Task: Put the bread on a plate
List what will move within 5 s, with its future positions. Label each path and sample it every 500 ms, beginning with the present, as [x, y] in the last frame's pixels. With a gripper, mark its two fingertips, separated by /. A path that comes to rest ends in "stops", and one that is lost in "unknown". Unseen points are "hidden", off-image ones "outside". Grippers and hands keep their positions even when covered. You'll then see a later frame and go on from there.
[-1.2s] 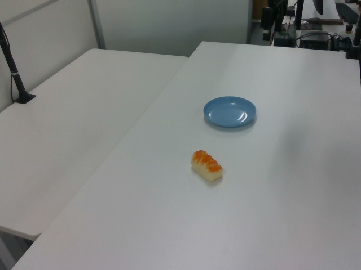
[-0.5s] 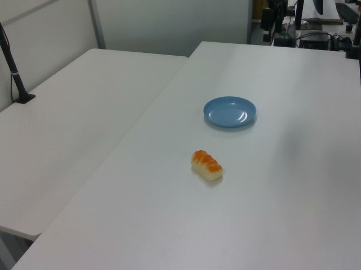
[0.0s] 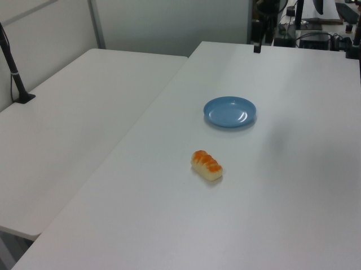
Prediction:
bread roll: [206, 165] [206, 165] [206, 165] [206, 165] [206, 165] [208, 157] [214, 120] [223, 85] [232, 65] [230, 72] [229, 90]
gripper: [266, 46]/[256, 55] [243, 87]/[229, 98] [226, 137]/[207, 149] [218, 156]/[198, 169] [215, 164]/[201, 174] [207, 164]/[203, 167] [217, 122]/[214, 124] [223, 88]/[220, 90] [234, 68]/[232, 70] [230, 76]/[228, 77] [231, 93]/[226, 96]

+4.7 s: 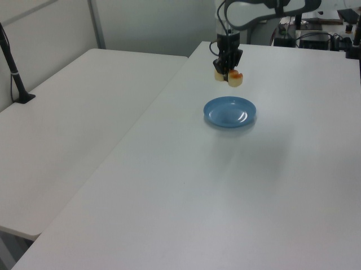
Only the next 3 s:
bread roll: [228, 76] [229, 96] [225, 108] stops
gripper: [229, 81]/[226, 82] [232, 98]/[226, 102] [234, 96]/[219, 107] [237, 67]/[221, 76] [259, 31]/[245, 38] [264, 32]/[252, 40] [265, 33]/[252, 42]

